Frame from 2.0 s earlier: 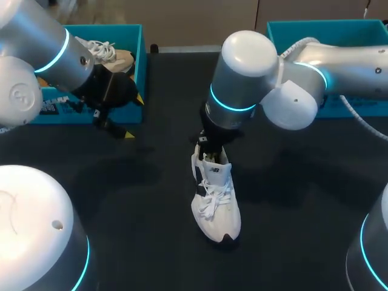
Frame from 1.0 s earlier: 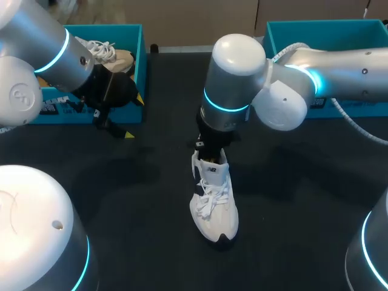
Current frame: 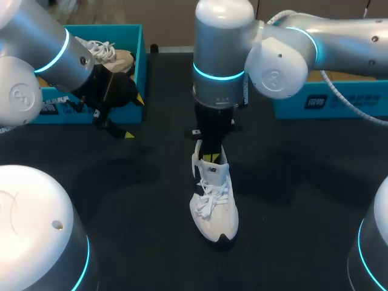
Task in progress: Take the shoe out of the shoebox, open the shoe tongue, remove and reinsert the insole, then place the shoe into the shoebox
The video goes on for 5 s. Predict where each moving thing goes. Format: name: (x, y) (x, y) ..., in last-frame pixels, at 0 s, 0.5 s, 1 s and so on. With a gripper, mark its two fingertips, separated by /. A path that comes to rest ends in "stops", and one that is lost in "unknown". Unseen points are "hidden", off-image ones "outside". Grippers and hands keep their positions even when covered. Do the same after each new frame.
robot's right gripper: (210, 160)/(210, 160) (203, 164)/(217, 164) (197, 171)/(229, 172) (197, 170)/(229, 170) (198, 168)/(232, 169) (197, 169)/(232, 171) (205, 174)/(221, 175) (209, 168)/(220, 168) (209, 163)/(221, 163) (209, 160)/(221, 160) (211, 160)/(220, 160)

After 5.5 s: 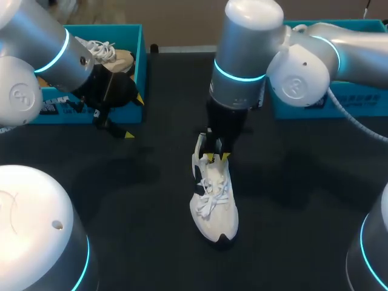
white sneaker with black accents: (214, 190) (214, 190) (214, 190) (214, 190) (214, 190) (214, 190) (214, 190) (214, 190) (214, 190) (215, 190) (216, 183)
robot's right gripper: (211, 159)/(220, 159) (212, 164)/(220, 164) (212, 152)/(225, 148) (204, 150)/(232, 137) (204, 147)/(229, 129) (212, 148)/(223, 122) (208, 145)/(211, 118) (210, 146)/(210, 129) (210, 148)/(209, 134) (210, 143)/(210, 139) (212, 139)/(212, 136)

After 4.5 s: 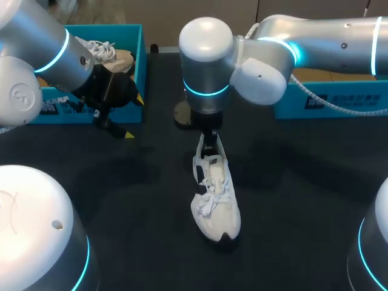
white sneaker with black accents: (215, 190) (216, 183) (222, 163) (229, 142) (232, 129) (242, 119) (285, 93) (312, 81) (333, 74) (344, 69) (373, 56)
robot's right gripper: (210, 143)/(210, 139) (212, 139)/(212, 136) (217, 116)/(217, 113) (219, 90)/(218, 86) (219, 78)/(218, 74) (224, 76)/(224, 72) (263, 49)/(262, 46) (302, 37)/(301, 33) (307, 35)/(306, 32) (319, 33)/(318, 29) (352, 22)/(351, 19)

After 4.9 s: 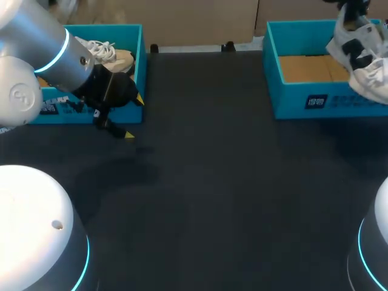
white sneaker with black accents: (370, 58) (387, 48) (387, 47) (377, 49) (358, 45) (348, 39) (344, 37) (344, 35) (344, 37) (343, 45) (340, 55)
robot's right gripper: (344, 24)/(343, 21) (374, 18)/(373, 16) (378, 18)/(377, 16) (383, 20)/(384, 17) outside outside outside outside outside outside outside

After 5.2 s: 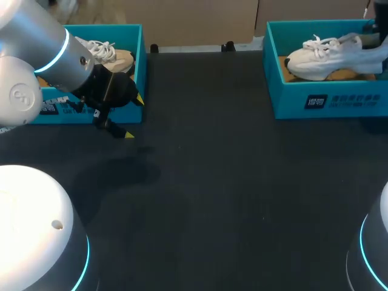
white sneaker with black accents: (338, 59) (337, 64) (337, 70) (337, 76) (336, 81) stops
robot's right gripper: outside (387, 56)/outside outside (387, 72)/outside (386, 78)/outside (383, 84)/(387, 83) (380, 85)/outside (375, 82)/outside (369, 70)/outside (366, 66)/outside (362, 65)/outside

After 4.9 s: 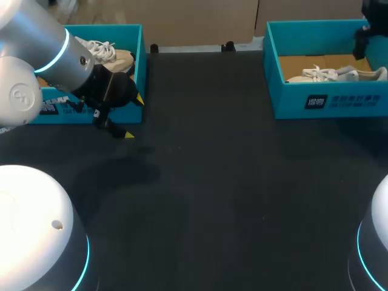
robot's left gripper: (140, 107)/(131, 136) (140, 107)/(131, 136) (137, 102)/(130, 131) (120, 79)/(107, 108) (110, 67)/(86, 88) (108, 63)/(82, 81) (98, 62)/(71, 74) (83, 53)/(55, 57) (67, 48)/(38, 50) stops

